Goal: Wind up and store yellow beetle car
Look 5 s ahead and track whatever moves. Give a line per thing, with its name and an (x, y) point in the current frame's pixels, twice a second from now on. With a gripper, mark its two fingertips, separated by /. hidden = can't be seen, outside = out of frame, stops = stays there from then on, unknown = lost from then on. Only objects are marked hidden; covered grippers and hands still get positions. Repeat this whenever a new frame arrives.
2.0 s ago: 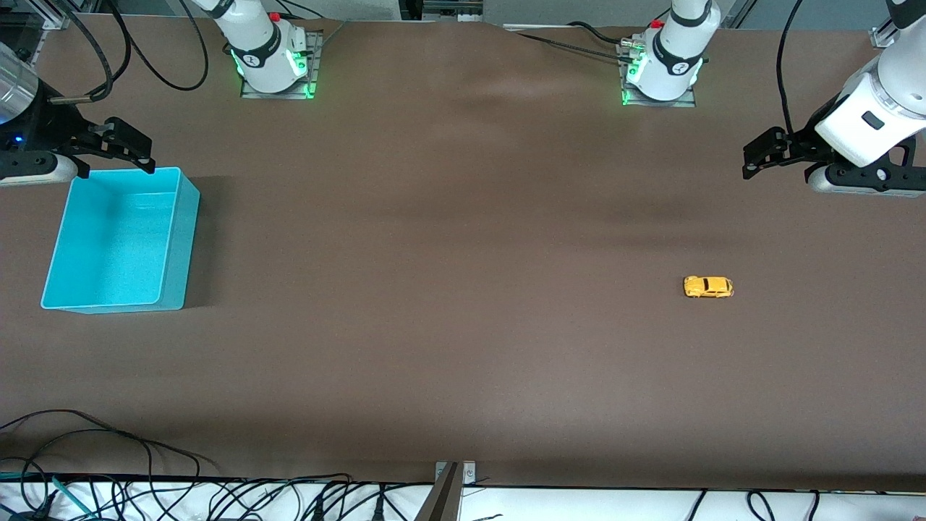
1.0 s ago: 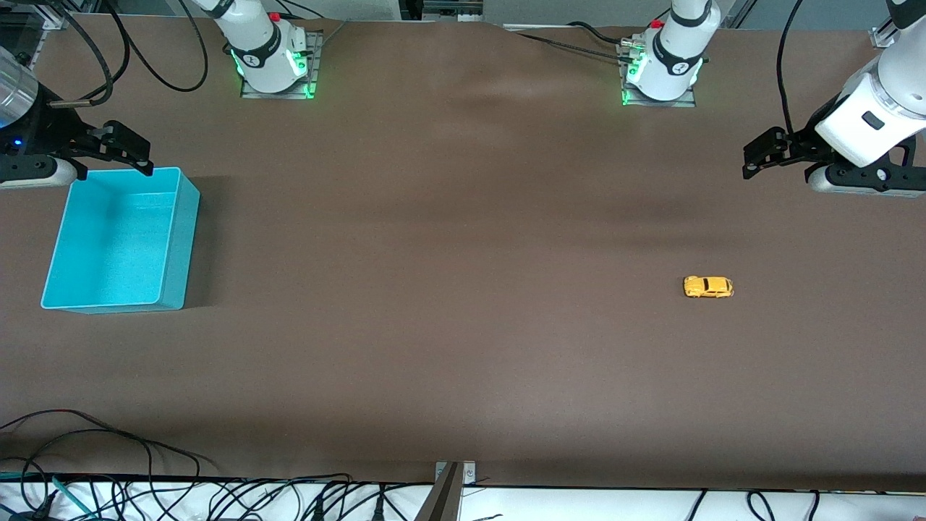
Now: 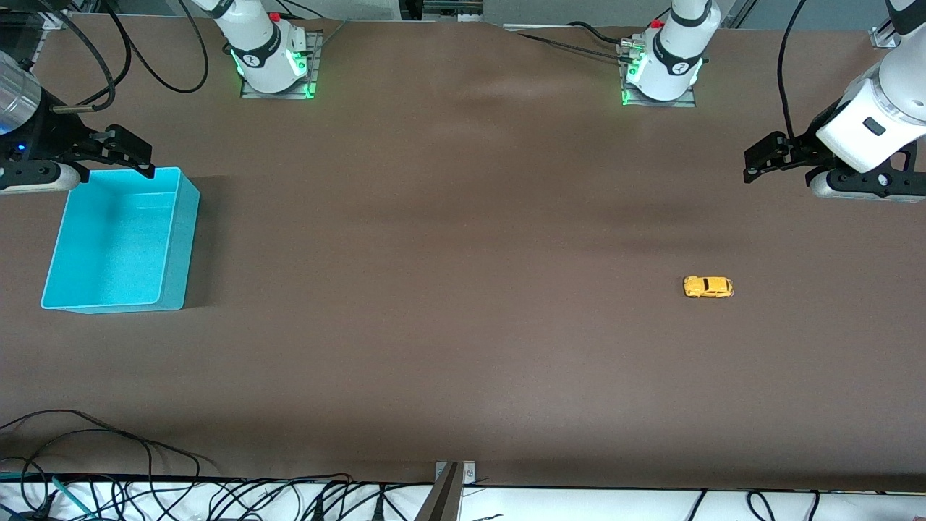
robot's left gripper: (748, 176)/(805, 180) (748, 177)/(805, 180) (749, 177)/(806, 180) (751, 180)/(807, 192) (773, 190)/(824, 221) (801, 217)/(832, 262) (753, 248)/(767, 289) (728, 253)/(734, 289) (719, 263)/(724, 299) (712, 266)/(716, 298) (710, 278)/(712, 295)

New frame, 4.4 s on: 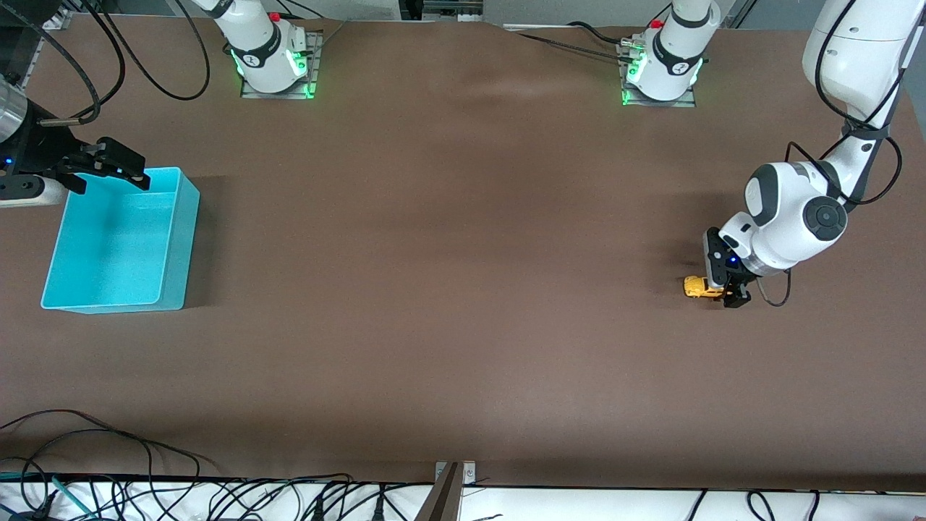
yellow toy beetle car: (709, 287) (709, 287) (709, 287) (726, 288) (751, 289) (776, 290) (793, 291) (803, 291) stops
robot's left gripper: (714, 264)/(719, 299) (710, 278)/(712, 295) (710, 278)/(712, 295) (717, 281)/(719, 298) (753, 283)/(755, 300) (783, 284)/(786, 301) (798, 284)/(800, 301) (808, 284)/(810, 301) stops

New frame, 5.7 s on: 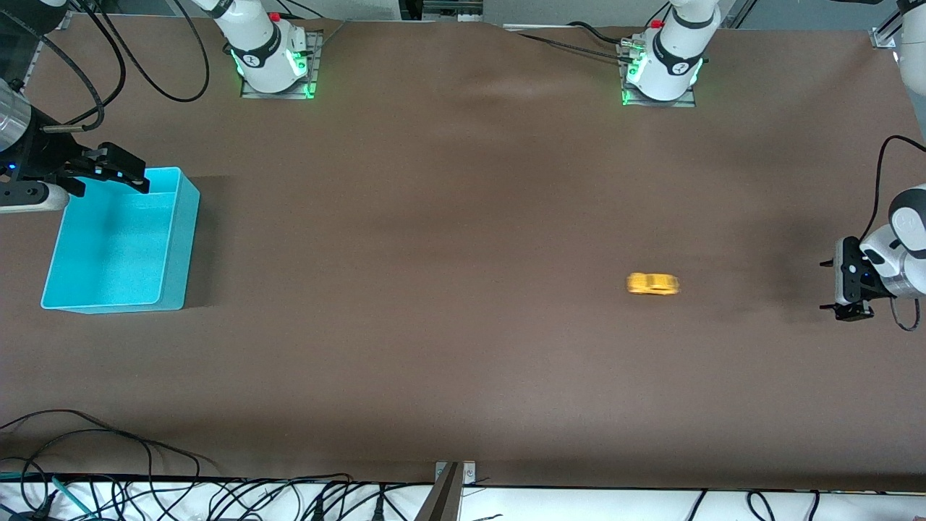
yellow toy beetle car: (653, 284) (418, 271) (263, 256) (231, 252) stops
robot's left gripper: (825, 267)/(825, 306) (828, 273)/(835, 316) (840, 258)/(858, 304) (856, 237)/(896, 277) (823, 220)/(869, 247) (785, 205)/(838, 225) (767, 185)/(824, 193) (759, 178)/(815, 181) (751, 175)/(807, 177) stops
robot's right gripper: (86, 191)/(144, 187) (86, 191)/(144, 187) (82, 191)/(141, 188) (84, 190)/(141, 187) (102, 202)/(157, 197) (166, 250)/(214, 237) (198, 256)/(229, 225) (212, 253)/(227, 217) (214, 265)/(219, 229) (227, 269)/(230, 234) (230, 269)/(232, 237)

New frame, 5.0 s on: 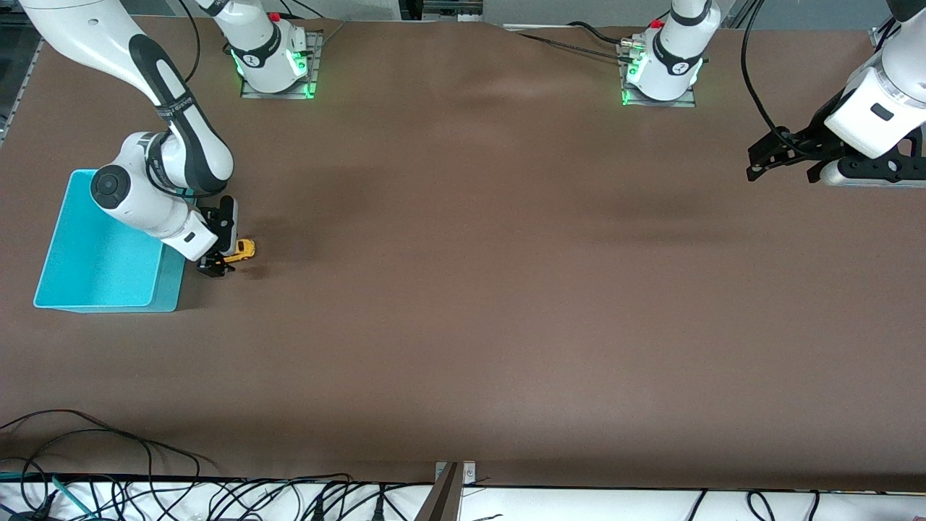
yellow toy beetle car: (231, 252) (228, 254) (208, 235) (167, 218) (121, 216) (125, 220) stops
robot's right gripper: (230, 269)/(232, 237) (228, 263)/(229, 247) (206, 244)/(206, 226) (156, 218)/(156, 198) (115, 225)/(113, 207) (128, 229)/(125, 213) (130, 232)/(127, 213) (125, 246)/(120, 208) (106, 239)/(110, 196) (92, 217)/(127, 175) (93, 181)/(150, 167)

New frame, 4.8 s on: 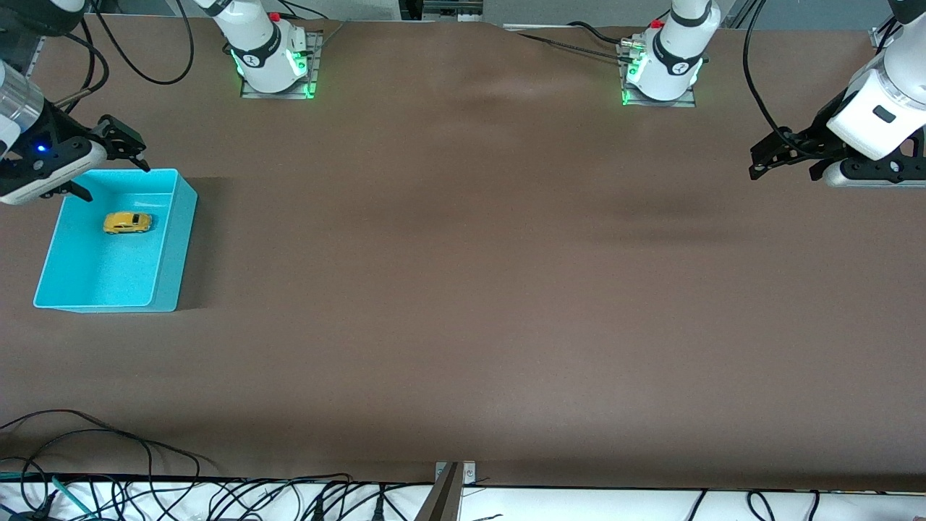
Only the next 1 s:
robot's right gripper: (92, 196)/(144, 169) (88, 172)/(146, 166) (87, 171)/(144, 167)

